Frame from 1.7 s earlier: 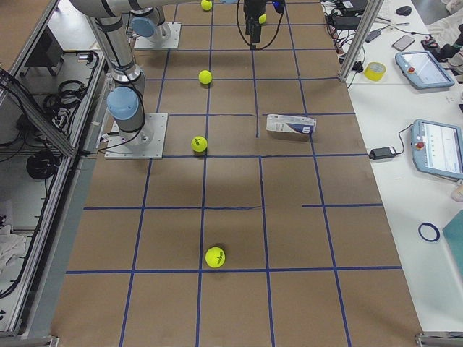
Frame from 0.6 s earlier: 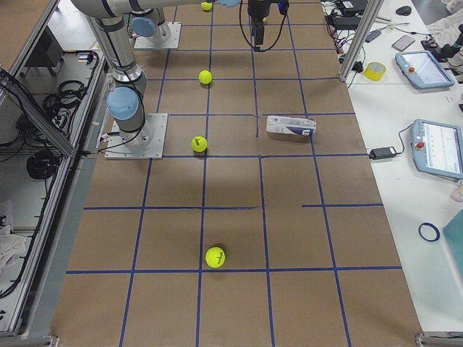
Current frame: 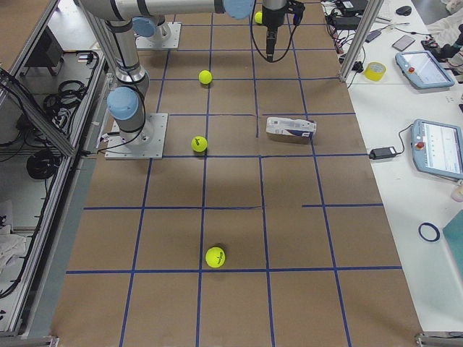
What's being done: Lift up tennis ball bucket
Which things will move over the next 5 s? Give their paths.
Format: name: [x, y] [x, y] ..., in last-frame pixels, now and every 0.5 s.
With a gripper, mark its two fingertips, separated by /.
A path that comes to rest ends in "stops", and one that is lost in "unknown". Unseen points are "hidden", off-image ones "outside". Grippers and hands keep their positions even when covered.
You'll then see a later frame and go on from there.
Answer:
white tennis ball can: [291, 127] [291, 127] [291, 127] [291, 127] [291, 127] [291, 127] [292, 127] [291, 123] [287, 111] [283, 99] [280, 88]
robot's right gripper: [272, 46]/[270, 60] [292, 77]/[289, 90] [303, 105]/[300, 118] [308, 116]/[305, 130] [310, 117]/[308, 131] [307, 121]/[308, 135] [306, 123]/[308, 137] [309, 124]/[312, 136] [304, 112]/[308, 122] [298, 94]/[304, 104] [284, 77]/[295, 83]

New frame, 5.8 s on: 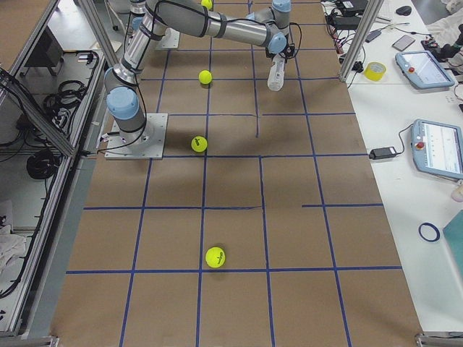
white tennis ball can: [277, 72] [274, 70] stops
robot's left gripper: outside outside outside outside outside outside [252, 5]/[253, 8] [261, 30]/[263, 33] [264, 44]/[267, 46] [265, 50]/[267, 49] [266, 51]/[266, 51]
robot's right gripper: [273, 63]/[285, 62] [267, 61]/[279, 60] [262, 55]/[272, 53] [261, 54]/[275, 51] [263, 51]/[278, 48] [270, 50]/[288, 48] [276, 48]/[294, 51] [262, 31]/[280, 40] [252, 28]/[267, 40] [252, 39]/[264, 54] [258, 41]/[268, 55]

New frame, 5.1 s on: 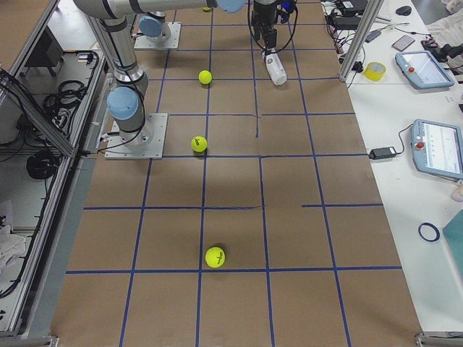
white tennis ball can: [274, 67] [278, 59] [281, 50] [282, 44] [280, 40] [277, 41] [274, 43] [270, 45] [271, 46] stops
robot's left gripper: [267, 50]/[267, 50] [272, 42]/[273, 41] [276, 31]/[276, 31] [276, 30]/[276, 30] [274, 28]/[274, 29] [270, 31]/[270, 32] [268, 33]/[268, 33] [267, 35]/[267, 36] [267, 35]/[267, 36] [269, 37]/[269, 39] [274, 29]/[273, 38]
robot's right gripper: [258, 41]/[267, 55] [257, 41]/[263, 55] [255, 39]/[259, 53] [251, 42]/[251, 56] [251, 41]/[250, 55] [250, 41]/[249, 54] [251, 42]/[251, 55] stops

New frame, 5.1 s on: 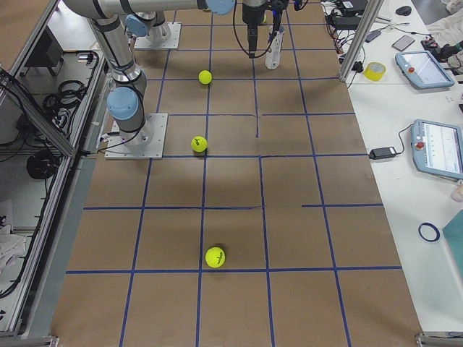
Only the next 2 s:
robot's left gripper: [274, 24]/[274, 35] [269, 3]/[268, 14] outside/[249, 4] outside outside

